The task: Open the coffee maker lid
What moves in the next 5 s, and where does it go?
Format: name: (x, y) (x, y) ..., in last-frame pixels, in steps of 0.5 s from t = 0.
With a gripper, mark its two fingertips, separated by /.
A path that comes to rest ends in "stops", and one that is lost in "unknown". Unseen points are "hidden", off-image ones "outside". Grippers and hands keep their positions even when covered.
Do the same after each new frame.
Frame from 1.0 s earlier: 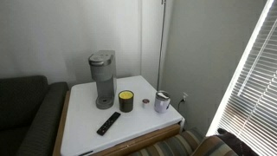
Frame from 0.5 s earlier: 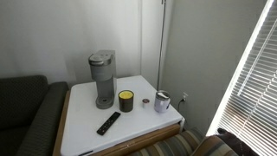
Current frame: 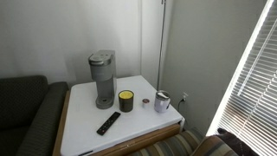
gripper: outside outside/(0, 50) (40, 69)/(38, 55) (47, 68)/(46, 54) (76, 72)/(70, 57) (90, 66)/(85, 57) (95, 65)/(95, 63) (101, 66)/(101, 66) (100, 67)/(100, 67) (100, 67)/(100, 67) (101, 65)/(101, 65)

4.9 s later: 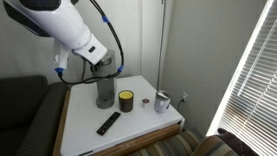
gray coffee maker lid: (101, 58) (101, 55) (101, 52) (100, 49) (100, 47) stops
gripper: (101, 66)/(100, 65) (102, 55)/(102, 55) (102, 52)/(102, 52) (101, 46)/(101, 46) (100, 40)/(100, 40) (100, 35)/(100, 34) (100, 34)/(100, 34) (101, 34)/(101, 34) (102, 30)/(101, 29) (95, 31)/(91, 21) (94, 31)/(88, 15)

